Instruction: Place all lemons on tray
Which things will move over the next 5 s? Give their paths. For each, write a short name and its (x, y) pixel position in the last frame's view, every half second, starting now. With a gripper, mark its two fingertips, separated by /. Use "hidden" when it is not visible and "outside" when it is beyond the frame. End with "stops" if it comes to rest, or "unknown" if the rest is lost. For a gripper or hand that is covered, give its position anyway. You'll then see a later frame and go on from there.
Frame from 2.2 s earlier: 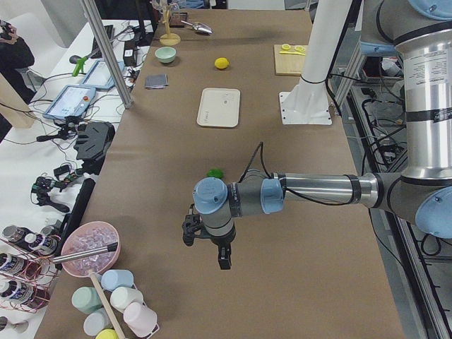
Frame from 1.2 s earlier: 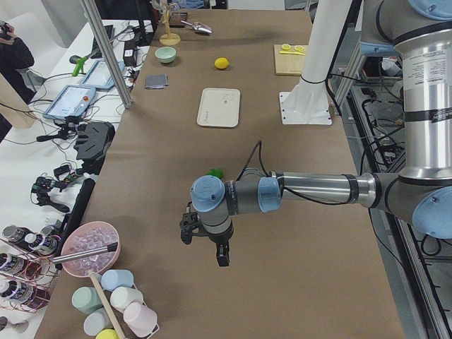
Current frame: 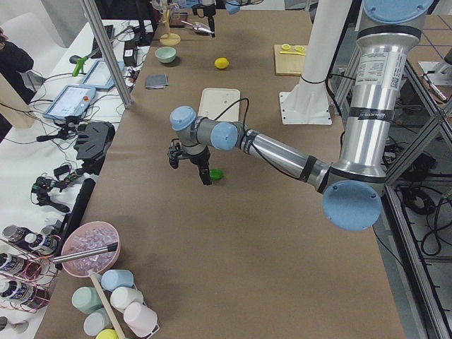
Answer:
yellow lemon: (222, 64) (222, 64) (222, 64) (222, 64) (222, 64) (220, 63) (217, 64) (212, 69) (207, 75) (206, 81) (214, 86)
green lime: (215, 174) (215, 174) (215, 174) (215, 174) (215, 174) (215, 174) (215, 172) (215, 166) (215, 159) (214, 146) (209, 123)
robot's left gripper: (210, 185)/(207, 167) (212, 175)/(210, 159) (212, 174)/(209, 159) (210, 175)/(209, 160) (212, 177)/(210, 163) (212, 180)/(211, 166) (212, 178)/(211, 170) (214, 172)/(214, 164) (213, 164)/(212, 156) (208, 151)/(207, 143) (205, 129)/(204, 121)
robot's right gripper: (213, 36)/(212, 31) (213, 48)/(212, 42) (218, 56)/(216, 51) (222, 62)/(220, 56) (224, 65)/(222, 60) (224, 66)/(222, 61) (219, 64)/(217, 60) (210, 65)/(206, 62) (205, 74)/(199, 72) (212, 82)/(204, 82) (219, 87)/(211, 87)

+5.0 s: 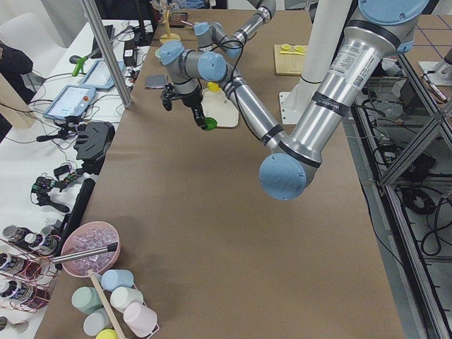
green lime: (209, 124) (212, 118) (215, 113) (216, 109) (217, 109) (218, 111) stops
robot's left gripper: (205, 129)/(204, 121) (212, 117)/(210, 110) (214, 115)/(212, 109) (215, 113)/(212, 108) (215, 113)/(213, 108) (217, 116)/(215, 110) (218, 116)/(217, 111) (214, 117)/(211, 106) (203, 141)/(202, 128) (199, 181)/(200, 165) (213, 219)/(215, 199)
robot's right gripper: (219, 87)/(211, 87) (224, 91)/(216, 91) (222, 86)/(211, 86) (214, 75)/(203, 75) (205, 62)/(197, 61) (205, 50)/(199, 48) (202, 35)/(198, 31) (203, 21)/(202, 16) (212, 14)/(212, 9) (215, 12)/(216, 6) (216, 6)/outside

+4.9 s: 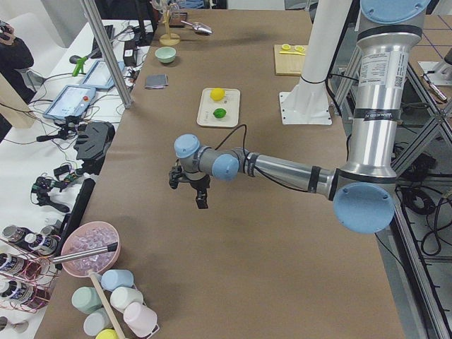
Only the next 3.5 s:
robot's left gripper: (206, 208)/(208, 189) (223, 238)/(226, 217) (218, 256)/(221, 233) (207, 268)/(210, 242) (210, 255)/(213, 230) stops
robot's right gripper: (215, 8)/(217, 2) (217, 3)/outside outside outside stops

